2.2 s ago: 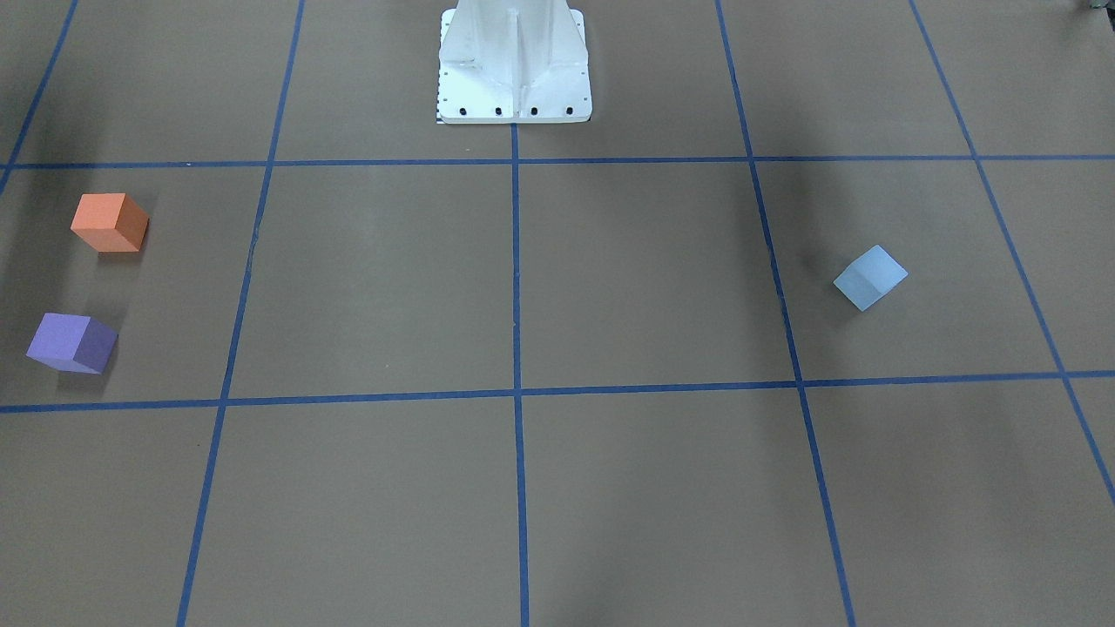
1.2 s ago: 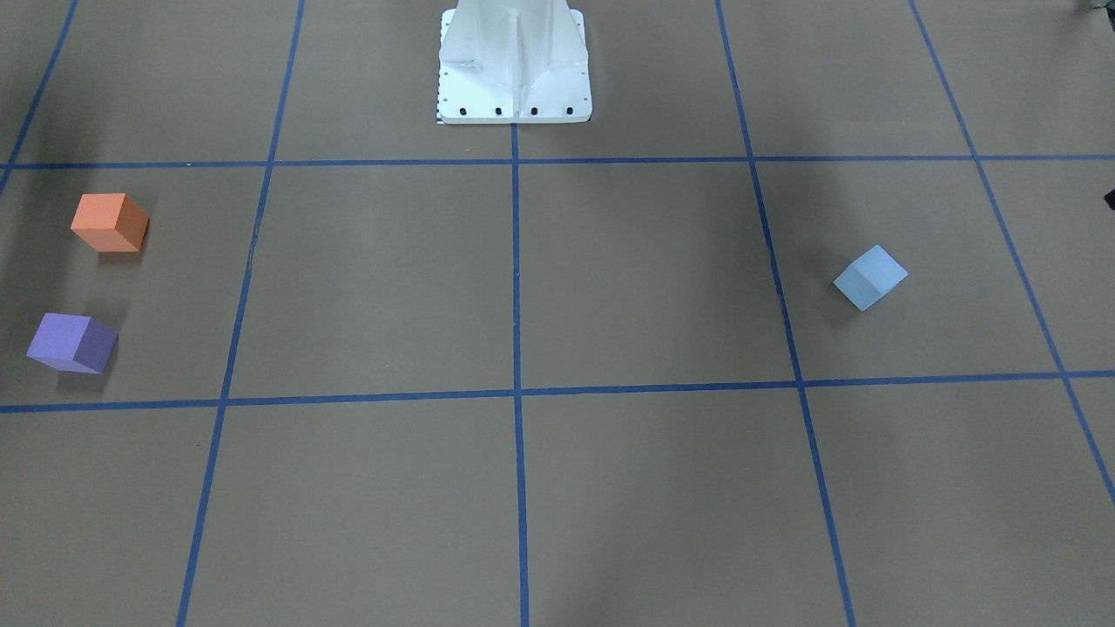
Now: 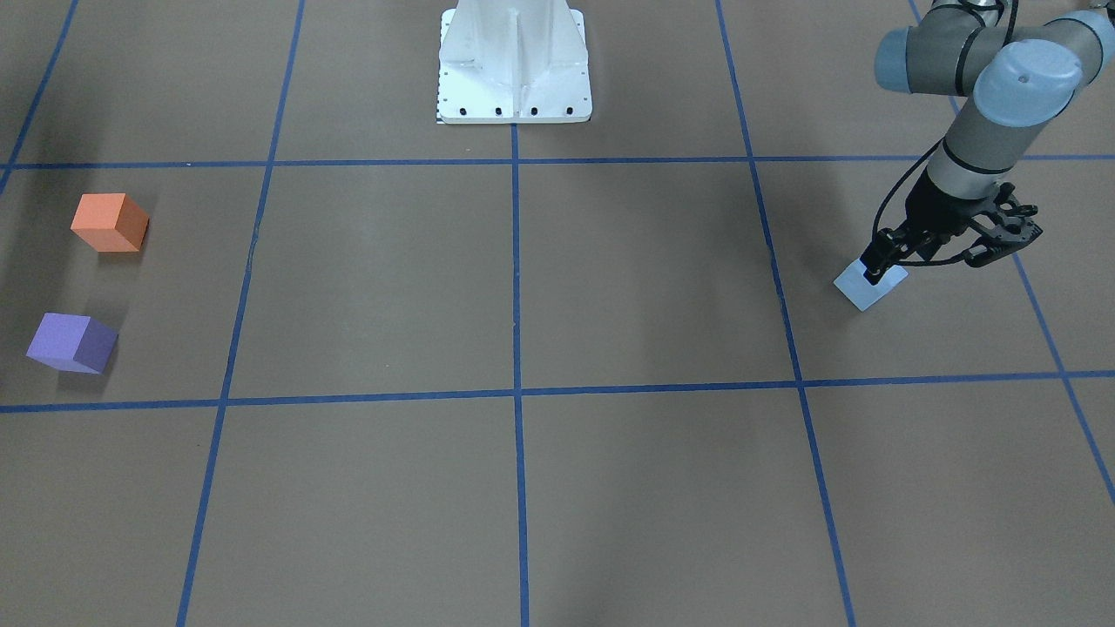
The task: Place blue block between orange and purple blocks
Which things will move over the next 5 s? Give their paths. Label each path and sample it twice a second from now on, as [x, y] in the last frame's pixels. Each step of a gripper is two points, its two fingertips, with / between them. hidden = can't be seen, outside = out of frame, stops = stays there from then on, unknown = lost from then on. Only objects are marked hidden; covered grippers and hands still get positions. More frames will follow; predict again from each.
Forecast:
light blue block: [871, 277] [871, 277] [871, 277] [870, 276] [847, 270] [736, 262] [630, 263] [552, 285] [539, 293] [526, 301] [516, 308]
robot's left gripper: [918, 260]/[869, 281] [907, 263]/[858, 284] [894, 261]/[846, 281] [881, 262]/[840, 278] [864, 255]/[834, 266] [776, 250]/[741, 261] [639, 239]/[600, 245] [561, 272]/[523, 278] [526, 290]/[489, 292] [527, 297]/[490, 297] [533, 299]/[491, 298]
robot's right gripper: outside outside outside outside outside outside outside outside outside outside [17, 183]/outside

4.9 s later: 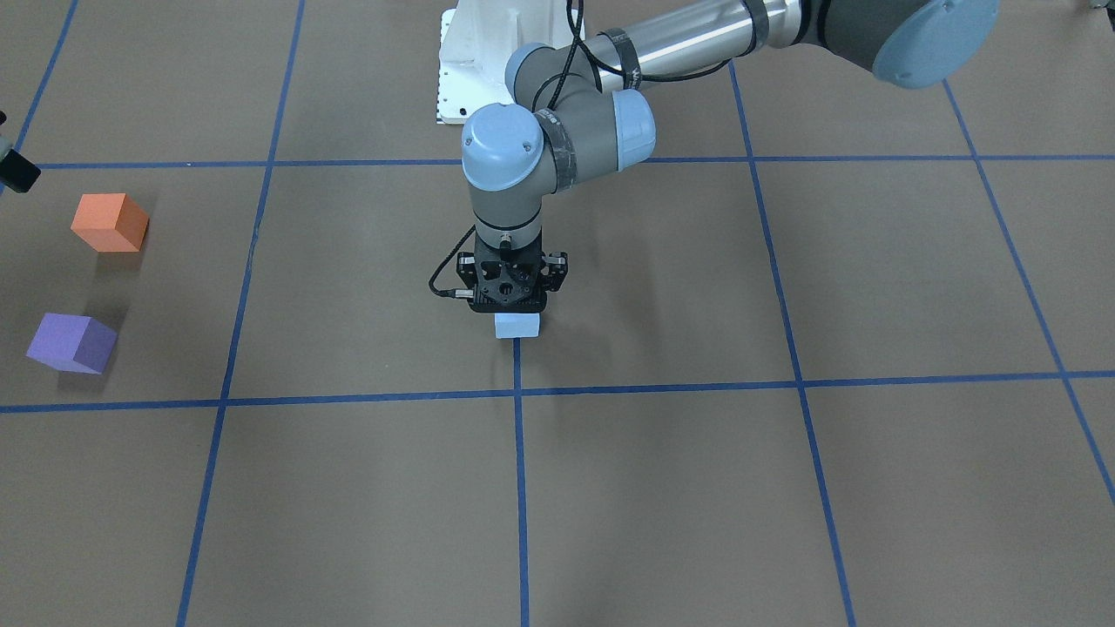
light blue block: [516, 308] [516, 308] [516, 308] [516, 308] [516, 308] [516, 308] [516, 308] [516, 308] [503, 302] [466, 283] [409, 267]
robot's left gripper: [531, 300]/[494, 300] [550, 300]/[487, 301] [635, 303]/[563, 302] [867, 323]/[787, 315] [1065, 329]/[977, 319] outside/[1035, 311] outside/[1035, 310] outside/[1033, 310] outside/[1033, 306] outside/[1034, 305] outside/[1089, 280]
robot's right gripper: [12, 184]/outside [104, 181]/[21, 187] [285, 184]/[198, 188] [439, 223]/[355, 223] [572, 286]/[498, 281] [561, 312]/[494, 306] [548, 309]/[484, 304] [548, 304]/[487, 301] [547, 316]/[497, 314] [541, 314]/[501, 313] [426, 264]/[379, 259]

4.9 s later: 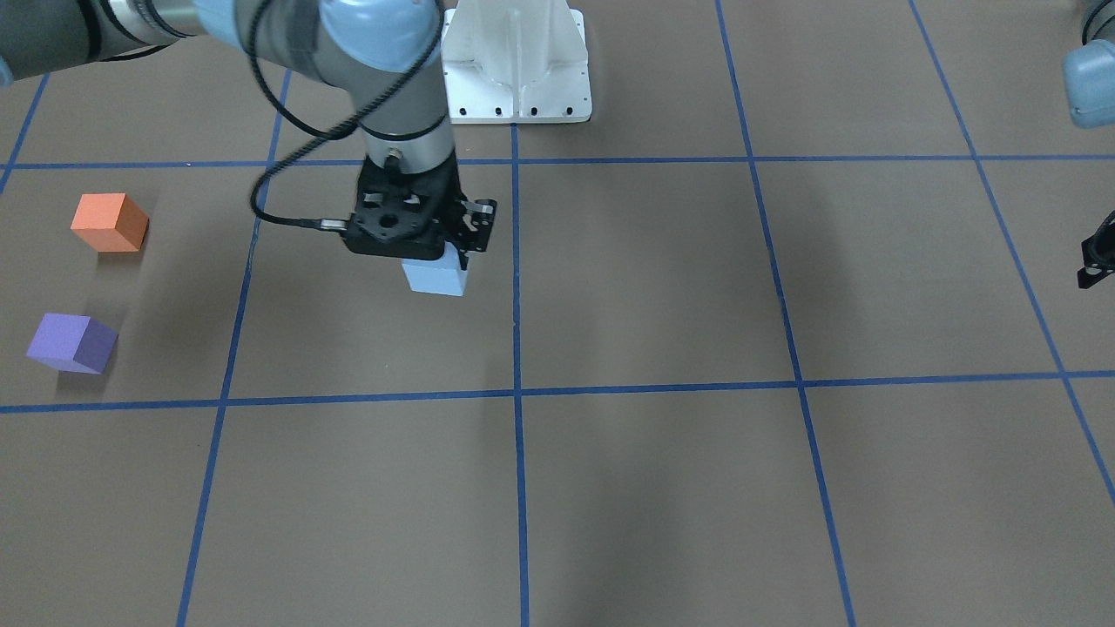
light blue block: [436, 266] [265, 271] [94, 276] [28, 279] [54, 277] [85, 270] [91, 271] [93, 277] [94, 282] stops
robot's left gripper: outside/[1079, 284] outside outside stops
robot's right gripper: [458, 268]/[412, 264] [213, 269]/[162, 268] [52, 270]/outside [35, 285]/outside [93, 279]/[53, 278] [116, 269]/[77, 269] [127, 277]/[89, 276] [129, 283]/[91, 283] [127, 287]/[89, 287] [123, 292]/[64, 291] [91, 283]/[25, 281]

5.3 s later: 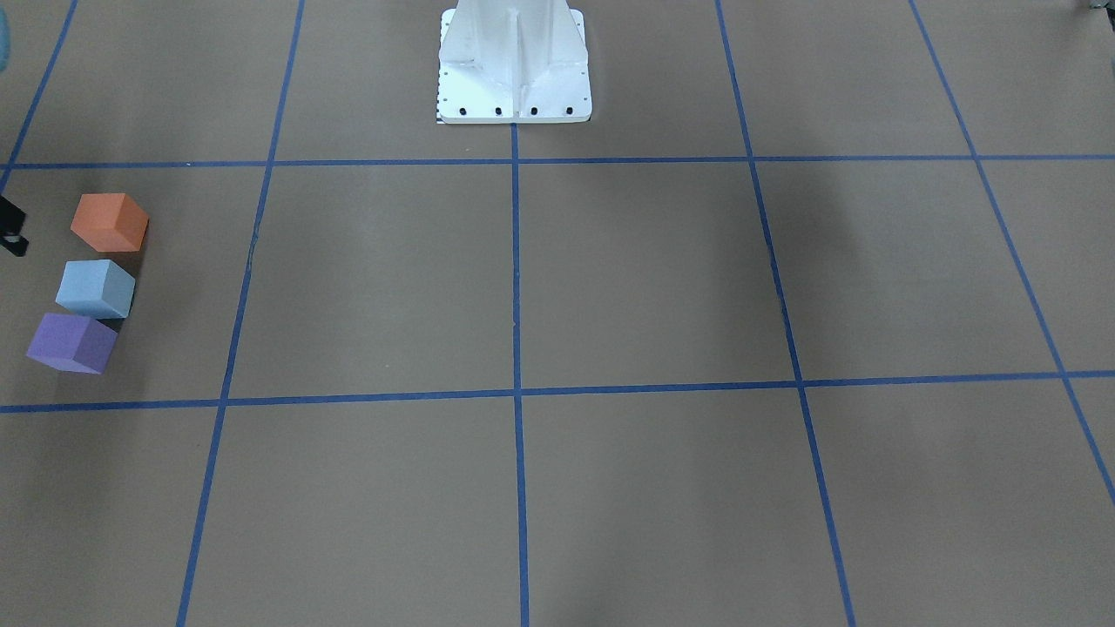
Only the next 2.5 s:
robot's right gripper: [14, 251]/outside outside outside outside outside outside

